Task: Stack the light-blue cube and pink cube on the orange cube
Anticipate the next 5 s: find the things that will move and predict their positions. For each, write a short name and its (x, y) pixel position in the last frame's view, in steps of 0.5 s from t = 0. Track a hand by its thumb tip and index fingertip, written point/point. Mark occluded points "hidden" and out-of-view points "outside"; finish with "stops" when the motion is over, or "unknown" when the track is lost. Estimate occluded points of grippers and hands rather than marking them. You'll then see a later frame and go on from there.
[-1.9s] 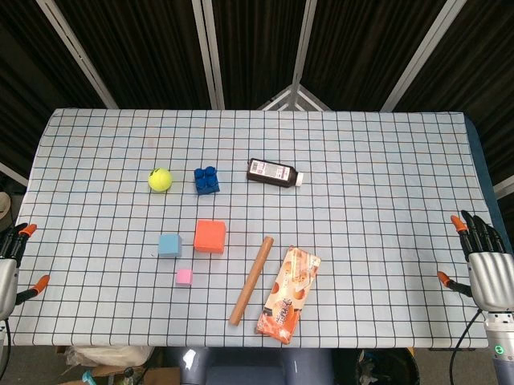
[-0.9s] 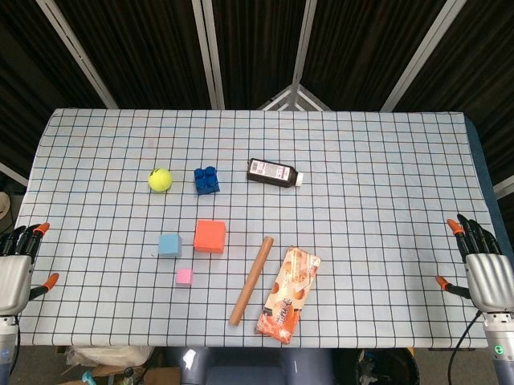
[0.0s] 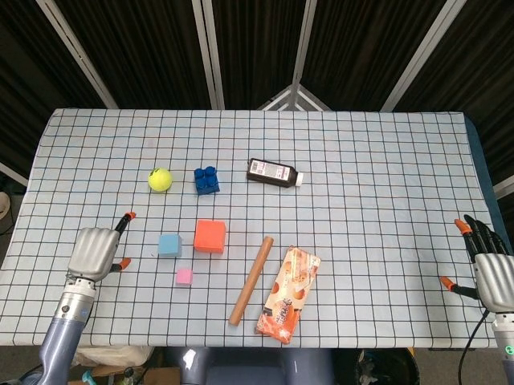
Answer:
left robot hand: (129, 259)/(134, 214) (148, 259)/(155, 222) (153, 258)/(161, 225) (161, 257)/(169, 224) (159, 255)/(162, 224) (161, 253)/(162, 225) (165, 260)/(166, 227) (164, 260)/(164, 226) (167, 261)/(165, 228) (165, 256)/(162, 224) (163, 252)/(158, 221)
right robot hand: (442, 278)/(456, 221) (443, 278)/(458, 220) (443, 278)/(455, 220) (441, 278)/(454, 220) (441, 278)/(453, 220) (440, 278)/(452, 221) (439, 278)/(450, 221) (437, 280)/(448, 222) (435, 279)/(445, 222) (431, 279)/(440, 221) (429, 279)/(437, 222)

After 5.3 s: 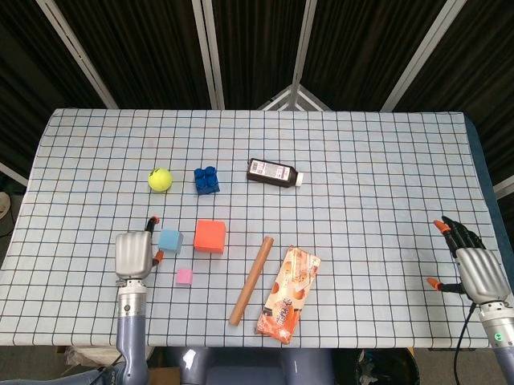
light-blue cube: (170, 241) (171, 241) (171, 241) (171, 241) (171, 242) (171, 242) (172, 240) (172, 240) (176, 238) (187, 235) (199, 233)
left robot hand: (161, 252)/(157, 220) (169, 259)/(170, 225) (168, 254)/(168, 221) (170, 256)/(172, 225) (170, 254)/(171, 227) (168, 253)/(169, 224) (171, 250)/(171, 225) (172, 251)/(172, 227) (175, 248)/(176, 224) (186, 247)/(188, 221) (197, 244)/(200, 219)

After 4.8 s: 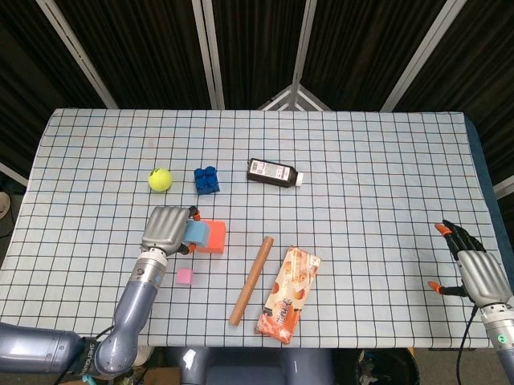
light-blue cube: (196, 233) (202, 232) (202, 231) (204, 231) stops
left robot hand: (194, 245)/(198, 220) (201, 243)/(204, 217) (201, 242)/(204, 217) (203, 242)/(206, 218) (205, 242)/(209, 218) (206, 242)/(210, 218) (206, 243)/(210, 218) (206, 244)/(211, 218) (206, 245)/(213, 215) (203, 248)/(212, 209) (198, 249)/(207, 206)

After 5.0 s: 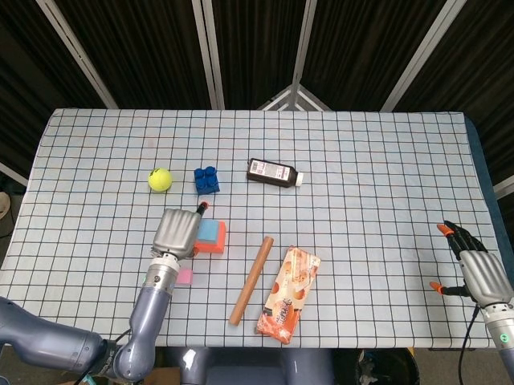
pink cube: (184, 277) (184, 277) (184, 277) (184, 277) (184, 277) (184, 277) (185, 276) (184, 274) (178, 255) (189, 228) (208, 223)
left robot hand: (198, 249)/(206, 205) (177, 267)/(185, 226) (168, 286)/(177, 251) (176, 287)/(185, 257) (180, 286)/(187, 263) (180, 285)/(186, 266) (180, 283)/(185, 267) (180, 282)/(185, 265) (173, 263)/(176, 245) (185, 236)/(187, 218) (204, 231)/(208, 213)

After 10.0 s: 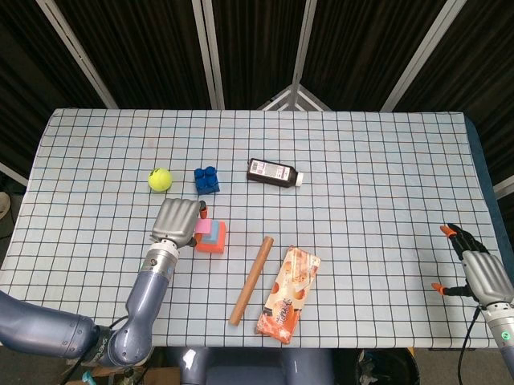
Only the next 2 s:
left robot hand: (200, 234)/(203, 217) (201, 241)/(206, 214) (185, 240)/(191, 200) (117, 256)/(119, 207) (85, 266)/(82, 218)

